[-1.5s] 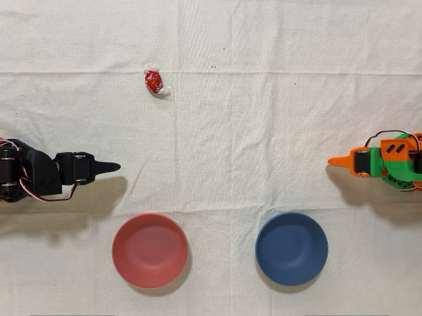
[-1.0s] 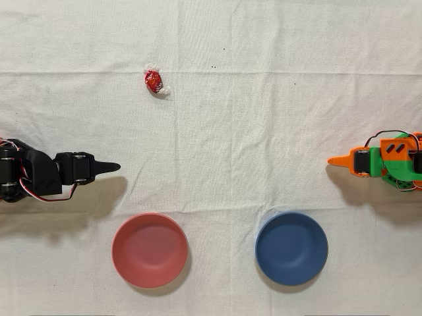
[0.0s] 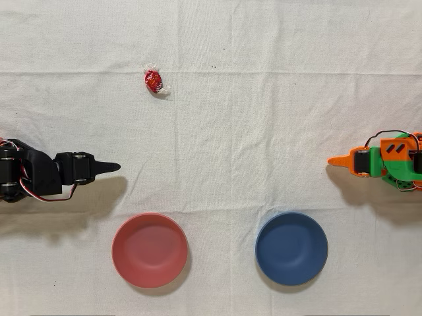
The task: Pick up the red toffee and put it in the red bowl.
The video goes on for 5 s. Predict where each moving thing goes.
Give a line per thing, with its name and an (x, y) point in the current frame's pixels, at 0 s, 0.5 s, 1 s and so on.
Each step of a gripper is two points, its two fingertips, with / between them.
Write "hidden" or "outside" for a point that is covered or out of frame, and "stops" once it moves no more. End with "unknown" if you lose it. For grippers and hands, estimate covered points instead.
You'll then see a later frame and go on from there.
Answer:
gripper: (118, 166)/(118, 166) (118, 166)/(118, 166) (118, 166)/(118, 166) (119, 167)/(119, 167) (118, 160)/(118, 160) (119, 123)/(119, 123) (128, 94)/(128, 94) (132, 76)/(132, 76) (141, 74)/(141, 74) (142, 77)/(149, 69) (141, 82)/(154, 66)

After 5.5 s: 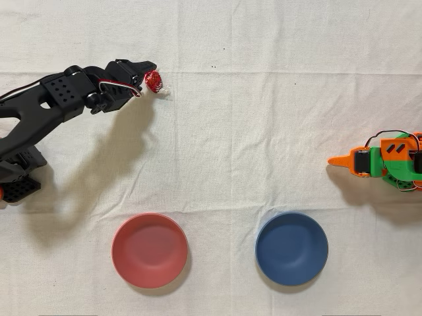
red wrapped toffee: (154, 81) (154, 82) (155, 82) (155, 81) (151, 84) (151, 99) (152, 136) (154, 186) (153, 230) (150, 259) (149, 260)
gripper: (144, 84)/(157, 66) (149, 87)/(162, 70) (154, 87)/(166, 70) (154, 87)/(160, 79) (152, 89)/(157, 82) (151, 105)/(156, 98) (151, 137)/(157, 131) (154, 180)/(160, 177) (149, 243)/(155, 242) (145, 263)/(152, 264) (146, 265)/(153, 265)

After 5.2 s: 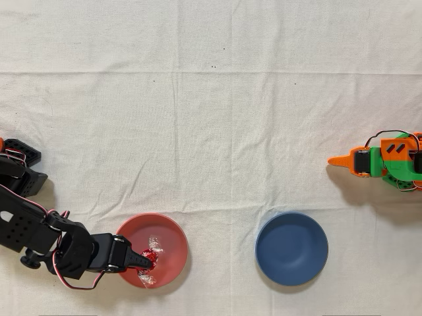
gripper: (145, 267)/(152, 267) (146, 267)/(157, 268) (142, 269)/(163, 271) (138, 262)/(159, 263) (129, 207)/(139, 204) (121, 176)/(121, 176) (118, 167)/(118, 167) (125, 169)/(125, 169) (119, 168)/(119, 168) stops

